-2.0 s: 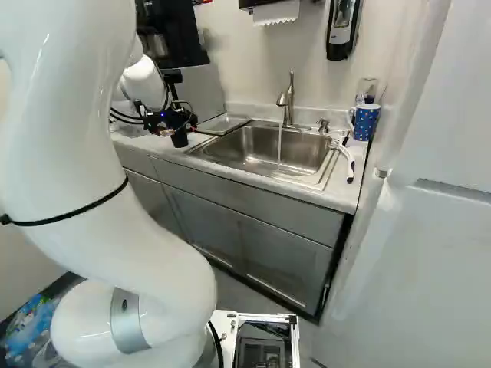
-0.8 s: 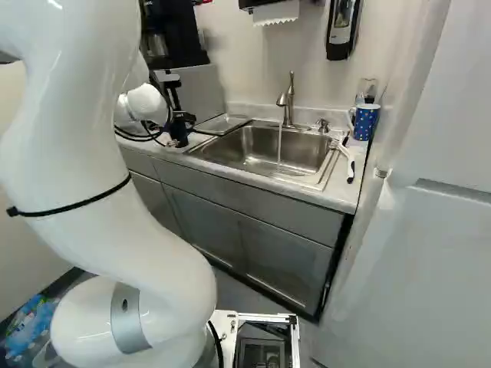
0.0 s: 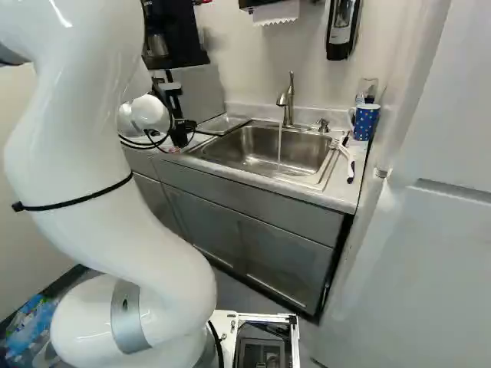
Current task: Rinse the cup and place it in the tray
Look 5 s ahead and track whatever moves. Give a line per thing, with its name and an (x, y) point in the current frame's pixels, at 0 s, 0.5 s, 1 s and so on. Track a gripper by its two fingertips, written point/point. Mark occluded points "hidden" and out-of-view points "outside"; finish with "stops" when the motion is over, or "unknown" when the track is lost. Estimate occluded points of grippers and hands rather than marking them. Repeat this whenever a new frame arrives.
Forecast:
black cup: (178, 131) (177, 131) (177, 126) (181, 119) (190, 111) (201, 104) (213, 102) (224, 102) (234, 103) (245, 109) (251, 117)
black robot gripper: (163, 127)/(192, 126) (169, 127)/(185, 127) (169, 122)/(185, 122) (173, 115)/(190, 115) (182, 108)/(199, 108) (193, 103)/(209, 103) (204, 102)/(221, 102) (215, 101)/(233, 101) (225, 102)/(244, 102) (236, 108)/(254, 109) (242, 116)/(261, 117)

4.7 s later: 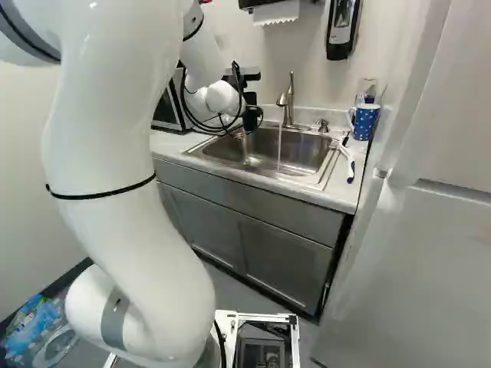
black cup: (249, 112) (253, 120) (256, 127) (260, 128) (263, 128) (269, 133) (275, 134) stops
black robot gripper: (240, 111)/(259, 112) (244, 119)/(262, 120) (247, 126)/(266, 127) (251, 128)/(269, 129) (254, 127)/(272, 129) (260, 133)/(278, 134) (265, 133)/(284, 135) stops

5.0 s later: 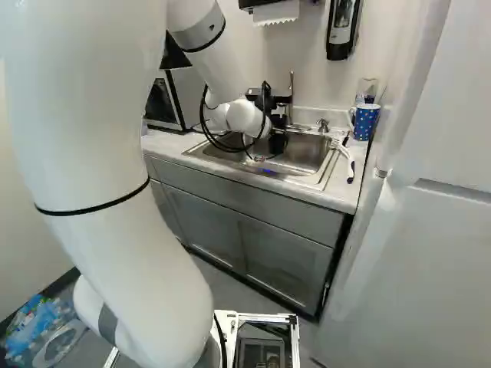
black cup: (277, 135) (277, 135) (277, 135) (277, 135) (277, 135) (277, 135) (277, 135) (274, 133) (265, 126) (256, 120) (252, 116)
black robot gripper: (268, 134)/(286, 136) (268, 134)/(286, 136) (268, 134)/(286, 136) (268, 134)/(286, 136) (268, 134)/(286, 136) (268, 134)/(286, 136) (268, 134)/(286, 136) (264, 132)/(283, 133) (256, 126)/(275, 128) (247, 120)/(266, 122) (242, 115)/(262, 118)

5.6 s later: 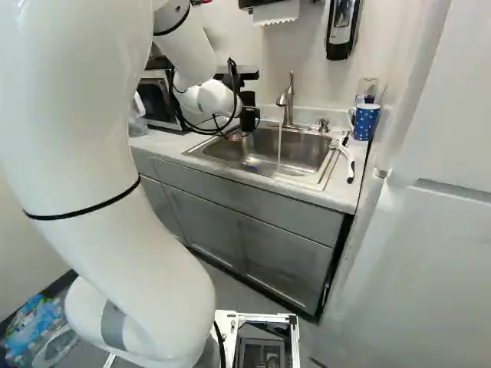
black cup: (246, 111) (246, 104) (245, 100) (244, 97) (244, 95) (246, 95) (247, 94) (249, 94) stops
black robot gripper: (237, 110)/(256, 113) (236, 103)/(256, 105) (235, 99)/(255, 101) (234, 96)/(255, 98) (234, 94)/(255, 97) (236, 91)/(254, 99) (238, 89)/(253, 102) (241, 87)/(252, 103) (245, 84)/(249, 104) (248, 82)/(246, 103) (251, 82)/(243, 101)

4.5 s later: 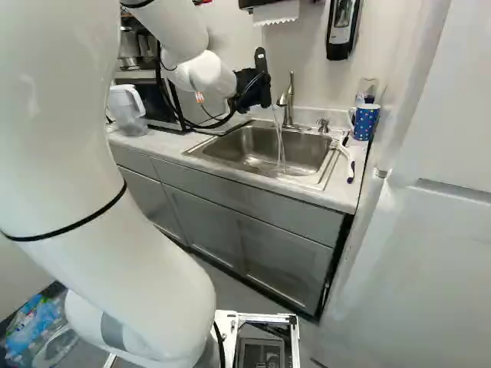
black robot gripper: (248, 82)/(246, 103) (251, 82)/(243, 101) (253, 83)/(241, 99) (253, 84)/(240, 98) (253, 83)/(241, 99) (251, 83)/(243, 100) (249, 83)/(246, 102) (245, 83)/(249, 103) (241, 86)/(251, 103) (238, 89)/(253, 102) (236, 91)/(254, 100)

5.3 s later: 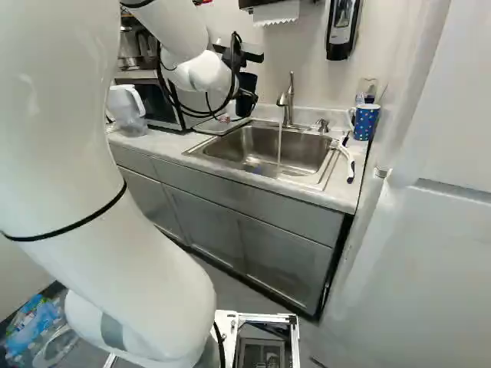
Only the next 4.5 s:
black cup: (245, 95) (245, 95) (244, 95) (238, 94) (230, 94) (223, 94) (220, 101) (220, 107) (220, 113) (220, 113)
black robot gripper: (235, 93)/(255, 98) (234, 94)/(255, 97) (234, 94)/(255, 96) (229, 94)/(249, 94) (221, 93)/(240, 94) (215, 94)/(232, 94) (211, 100)/(229, 101) (211, 106)/(229, 106) (211, 111)/(230, 112) (206, 110)/(235, 111)

